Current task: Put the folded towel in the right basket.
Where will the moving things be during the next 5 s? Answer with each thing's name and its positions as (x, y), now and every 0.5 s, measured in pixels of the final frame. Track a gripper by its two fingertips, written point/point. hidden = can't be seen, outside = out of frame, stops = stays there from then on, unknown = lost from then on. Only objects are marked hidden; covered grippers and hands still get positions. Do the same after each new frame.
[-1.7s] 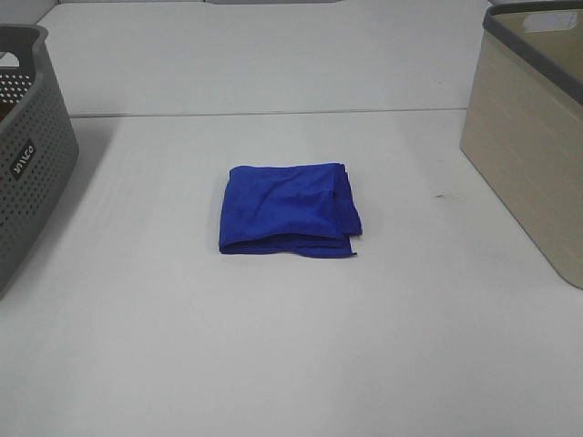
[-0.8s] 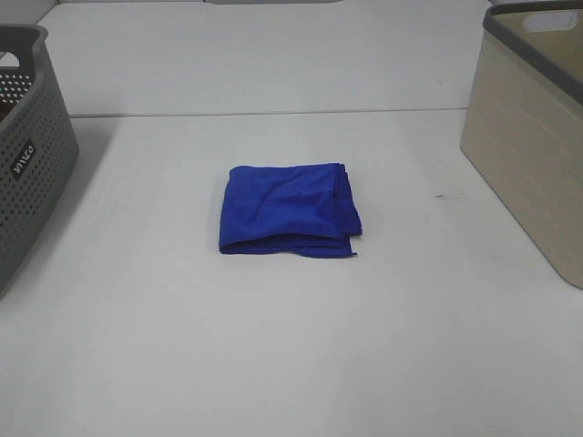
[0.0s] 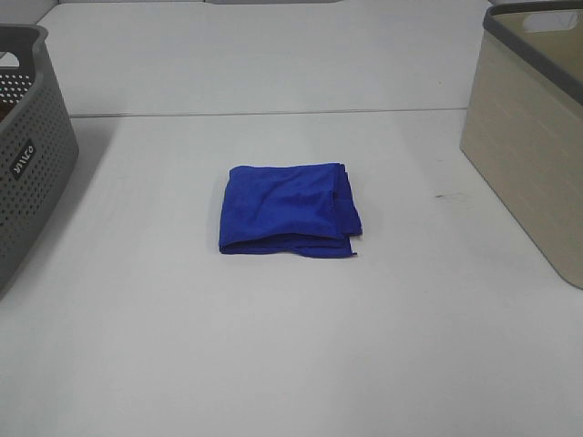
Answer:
folded blue towel: (288, 210) (288, 210) (288, 210) (288, 210) (288, 210) (288, 210) (288, 210) (288, 210) (288, 210) (256, 214) (226, 215)
black robot gripper: outside outside outside outside outside (540, 28)/(581, 44) (371, 140)/(439, 161) (337, 170)/(402, 192) (325, 186)/(383, 208) (265, 191)/(319, 211) (261, 217)/(271, 216)

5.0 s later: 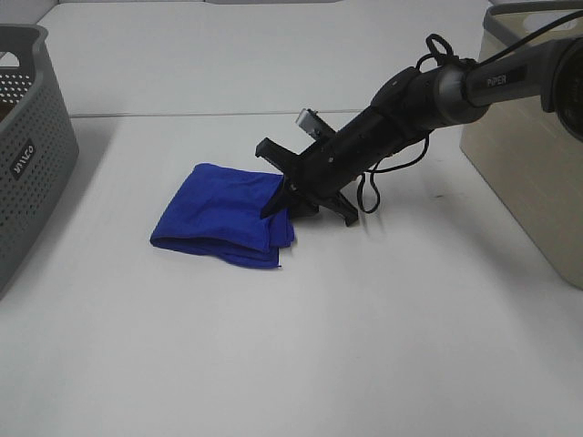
folded blue towel: (226, 215) (278, 114) (411, 34) hidden hidden hidden hidden hidden hidden hidden hidden
black robot gripper: (261, 217)/(271, 216) (291, 82)/(299, 84) outside outside outside outside outside outside outside outside outside

